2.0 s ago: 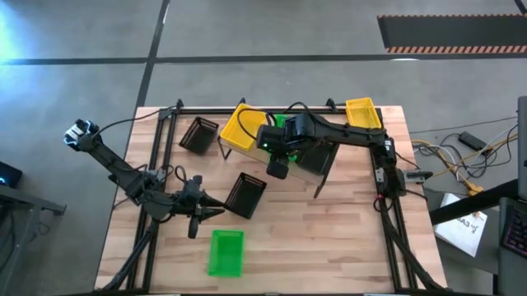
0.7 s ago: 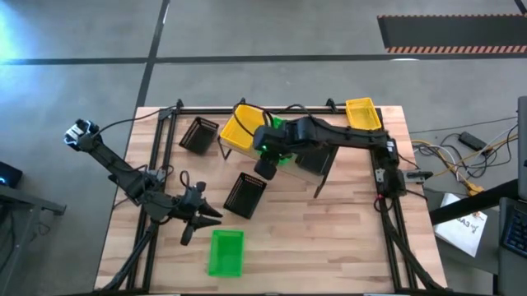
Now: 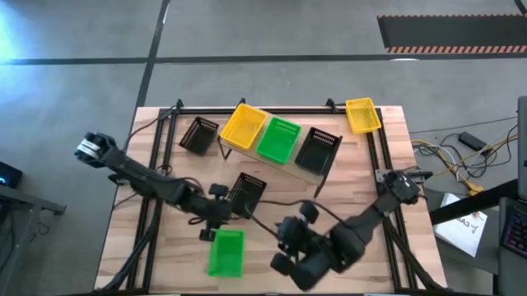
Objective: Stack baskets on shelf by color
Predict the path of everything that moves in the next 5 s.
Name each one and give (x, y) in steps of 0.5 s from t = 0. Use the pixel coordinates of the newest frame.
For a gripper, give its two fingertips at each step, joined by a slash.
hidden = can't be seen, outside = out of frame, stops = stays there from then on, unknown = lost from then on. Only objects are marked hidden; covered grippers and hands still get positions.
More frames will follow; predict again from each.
black slotted basket: (245, 196) (245, 196) (249, 199) (257, 207) (257, 209) (256, 210) (256, 211) (260, 210) (284, 206) (306, 174) (316, 152)
robot's left gripper: (230, 216)/(228, 222) (235, 209)/(233, 216) (243, 216)/(243, 217) (246, 224)/(246, 224) (244, 228)/(244, 228) (245, 226)/(245, 226) (246, 225)/(246, 225) (249, 220)/(247, 225) (255, 207)/(250, 224) (257, 190)/(262, 203) (273, 197)/(279, 209)
robot's right gripper: (272, 229)/(275, 224) (277, 238)/(279, 235) (282, 245)/(283, 241) (280, 230)/(281, 226) (270, 221)/(269, 212) (270, 224)/(267, 216) (266, 223)/(265, 219) (269, 222)/(269, 222) (291, 225)/(291, 225) (320, 186)/(320, 186) (333, 158)/(333, 158)

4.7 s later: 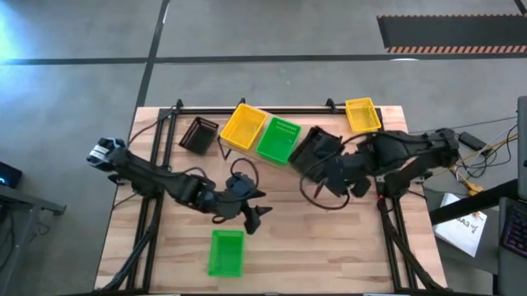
green plastic basket: (226, 253) (226, 253) (226, 253) (226, 253) (226, 253) (226, 253) (226, 253) (226, 253) (241, 220) (260, 178) (279, 137)
robot's left gripper: (266, 194)/(271, 207) (274, 195)/(279, 207) (274, 193)/(280, 204) (274, 192)/(280, 204) (271, 194)/(277, 206) (231, 232)/(233, 246) (217, 271)/(216, 286) (224, 272)/(225, 281) (235, 268)/(235, 268) (268, 201)/(268, 201) (276, 144)/(276, 144)
robot's right gripper: (325, 171)/(325, 171) (335, 161)/(335, 161) (331, 161)/(331, 161) (330, 162)/(326, 158) (325, 164)/(324, 155) (309, 205)/(309, 200) (303, 218)/(304, 215) (301, 219)/(302, 216) (329, 229)/(329, 226) (343, 226)/(343, 223) (338, 215)/(339, 211)

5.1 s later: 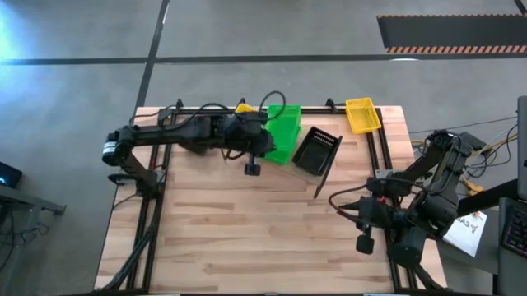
green plastic basket: (282, 128) (280, 133) (278, 139) stops
robot's left gripper: (275, 147)/(275, 147) (268, 153)/(268, 153) (269, 153)/(269, 154) (273, 154)/(270, 161) (272, 150)/(270, 157) (258, 150)/(256, 158) (200, 165)/(200, 172) (198, 154)/(199, 160) (198, 153)/(198, 160) (198, 152)/(199, 158) (200, 147)/(201, 154)
robot's right gripper: (337, 212)/(338, 209) (334, 202)/(335, 199) (331, 198)/(332, 195) stops

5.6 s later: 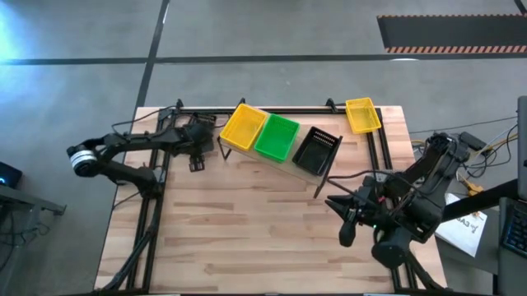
black slotted basket: (199, 132) (199, 143) (199, 154) (191, 149) (189, 138) (202, 150) (228, 176) (260, 203) (268, 202) (283, 193) (299, 174)
yellow plastic basket: (244, 127) (246, 130) (249, 136) (243, 144) (239, 177) (241, 188) stops
robot's left gripper: (200, 144)/(202, 154) (197, 158)/(197, 159) (205, 176)/(205, 176) (195, 166)/(195, 166) (196, 156)/(196, 156) (200, 158)/(200, 158) (220, 204)/(220, 204) (249, 224)/(249, 224) (257, 220)/(257, 221) (254, 200)/(249, 214) (251, 188)/(248, 202)
robot's right gripper: (325, 201)/(327, 198) (322, 205)/(323, 203) (324, 203)/(325, 200) (324, 203)/(325, 200) (323, 201)/(324, 198) (322, 199)/(323, 196) (294, 191)/(295, 183) (274, 210)/(270, 200) (270, 216)/(268, 213) (296, 206)/(296, 206) (322, 161)/(322, 161)

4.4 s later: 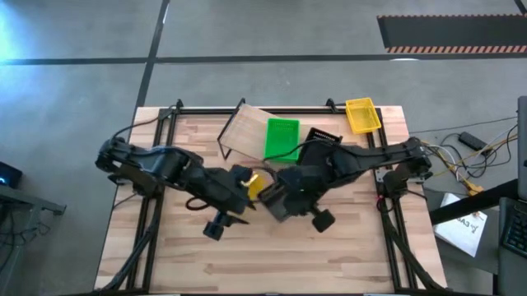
black slotted basket: (280, 197) (296, 178) (312, 159) (320, 149) (316, 153) stops
robot's left gripper: (255, 209)/(250, 221) (251, 187)/(248, 202) (251, 189)/(248, 203) (251, 189)/(248, 203) (251, 189)/(249, 203) (245, 135)/(251, 142) (261, 133)/(261, 134) (274, 130)/(274, 130) (253, 137)/(253, 137) (244, 199)/(244, 201) (250, 189)/(253, 202)
robot's right gripper: (289, 213)/(289, 213) (318, 162)/(318, 162) (328, 162)/(328, 162) (329, 165)/(328, 164) (330, 159)/(324, 152) (328, 157)/(331, 148) (326, 168)/(328, 164) (319, 176)/(320, 174) (317, 178)/(318, 177) (315, 179)/(316, 177) (319, 175)/(320, 173)

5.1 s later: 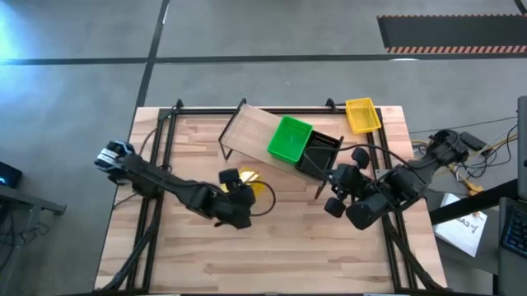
yellow plastic basket: (242, 190) (241, 189) (240, 192) (238, 194) (237, 196) (239, 198) (241, 178) (245, 131) (254, 128) stops
robot's left gripper: (250, 186)/(254, 199) (232, 179)/(238, 190) (225, 185)/(228, 188) (217, 183)/(217, 183) (218, 187)/(225, 192) (223, 193)/(228, 197) (226, 192)/(226, 192) (227, 131)/(227, 131) (238, 129)/(239, 130) (241, 122)/(248, 125) (233, 121)/(238, 126)
robot's right gripper: (321, 175)/(323, 173) (329, 171)/(330, 169) (328, 171)/(329, 169) (327, 172)/(328, 169) (324, 173)/(325, 171) (323, 174)/(324, 172) (325, 174)/(326, 172) (330, 168)/(331, 166) (330, 170)/(332, 168) (330, 166)/(332, 164) (322, 121)/(322, 121)

